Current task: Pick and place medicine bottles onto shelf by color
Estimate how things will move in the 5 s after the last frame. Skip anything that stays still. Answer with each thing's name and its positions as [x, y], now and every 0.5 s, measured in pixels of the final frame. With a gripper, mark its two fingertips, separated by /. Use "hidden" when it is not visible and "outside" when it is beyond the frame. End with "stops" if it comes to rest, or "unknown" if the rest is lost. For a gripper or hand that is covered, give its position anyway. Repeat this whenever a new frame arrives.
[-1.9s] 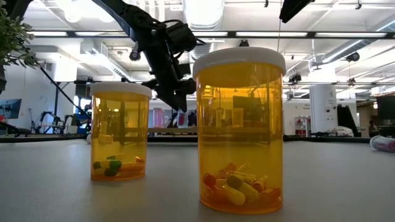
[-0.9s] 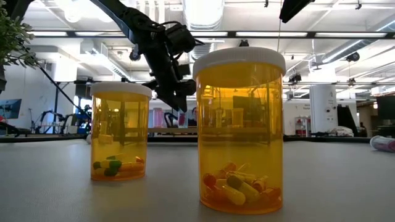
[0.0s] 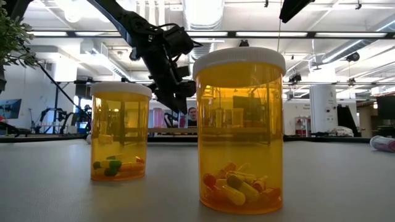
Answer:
robot's left gripper: [181, 113]/[186, 113] [180, 112]/[187, 113] [190, 92]/[196, 92] [174, 46]/[179, 42] [117, 48]/[123, 43] [80, 83]/[82, 82] [96, 104]/[95, 107] [97, 110]/[98, 110] [98, 113]/[102, 113] [99, 121]/[104, 122] [98, 125]/[102, 127]

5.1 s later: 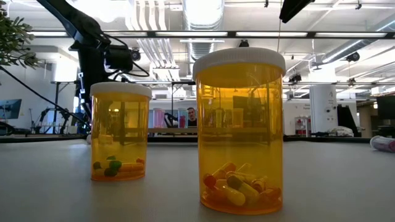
pale green pill bottle: [104, 131] [104, 131] [106, 113] [121, 94] [159, 100] [184, 114] [193, 128] [194, 134] stops
robot's left gripper: [99, 126]/[102, 127] [99, 126]/[101, 126] [98, 110]/[100, 108] [120, 86]/[121, 83] [161, 92]/[163, 90] [190, 102]/[191, 101] [195, 119]/[197, 119] [194, 125]/[196, 126] [196, 125]/[199, 125] [200, 92]/[207, 89] [190, 60]/[196, 54]

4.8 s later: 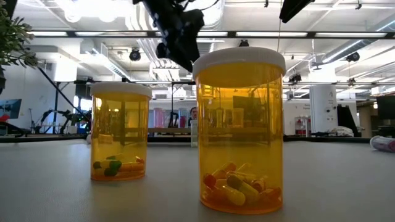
robot's left gripper: [195, 69]/[201, 64] [180, 54]/[185, 48] [164, 49]/[168, 44] [152, 42]/[156, 38] [139, 43]/[142, 40] [133, 40]/[135, 36] [128, 40]/[130, 37] [127, 40]/[130, 37] [125, 46]/[127, 43] stops
robot's right gripper: [280, 19]/[283, 23] [278, 18]/[278, 22] outside outside [200, 24]/[209, 31] [202, 72]/[212, 78] [196, 94]/[208, 101] [190, 101]/[205, 109] [184, 111]/[200, 118] [186, 118]/[201, 122] [190, 119]/[197, 121]

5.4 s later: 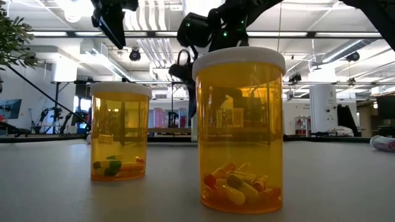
pale green pill bottle: [197, 128] [208, 116] [212, 116] [215, 117] stops
robot's left gripper: [123, 48]/[126, 45] [123, 48]/[126, 45] [123, 48]/[126, 45] [124, 48]/[126, 45] [124, 48]/[126, 45] [124, 48]/[126, 45] [124, 48]/[126, 45] [124, 48]/[126, 45] [124, 48]/[126, 45] [126, 47]/[129, 44] [116, 60]/[120, 57]
robot's right gripper: [190, 113]/[198, 116] [200, 103]/[207, 105] [209, 108]/[216, 109] [211, 109]/[218, 111] [211, 110]/[217, 111] [211, 110]/[217, 111] [211, 110]/[217, 111] [211, 110]/[216, 111] [208, 104]/[219, 106] [224, 79]/[232, 81] [239, 51]/[248, 57]

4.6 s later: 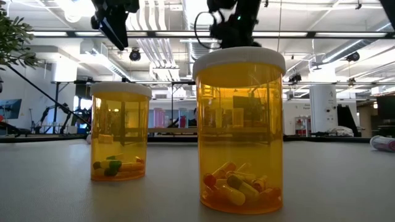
orange pill bottle: [240, 130] [240, 130] [240, 130] [240, 130] [240, 130] [241, 132] [260, 159] [261, 159] [268, 159] [292, 157] [276, 126]
robot's left gripper: [125, 49]/[128, 46] [116, 60]/[119, 57] [114, 39]/[112, 31] [108, 34]/[103, 23] [108, 35]/[104, 24] [108, 35]/[104, 23] [108, 35]/[104, 23] [108, 35]/[104, 24] [106, 38]/[102, 27] stops
robot's right gripper: [227, 73]/[234, 75] [244, 47]/[255, 54] outside/[261, 4] outside/[258, 14] outside outside/[219, 11] outside/[209, 20] outside/[263, 8] [248, 50]/[314, 82] [241, 99]/[303, 127] [246, 91]/[285, 110]

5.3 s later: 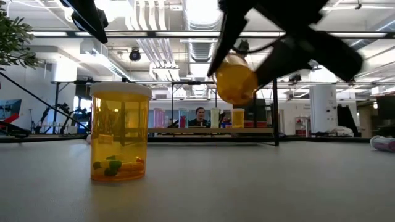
orange pill bottle: [235, 78] [238, 67] [246, 77] [245, 82] [233, 80] [228, 83] [233, 91] [234, 97] [232, 102] [233, 108] [233, 110]
robot's left gripper: [107, 38]/[102, 27] [108, 38]/[103, 28] [129, 32]/[127, 26] [149, 7]/[150, 2] outside outside outside outside outside outside outside
robot's right gripper: [213, 53]/[237, 69] [224, 61]/[239, 64] [241, 70]/[255, 73] [242, 102]/[257, 104] [203, 91]/[217, 95] [208, 71]/[219, 77] [228, 87]/[240, 91] [223, 92]/[235, 94] [222, 97]/[235, 98] [224, 102]/[236, 103] [224, 105]/[237, 105]

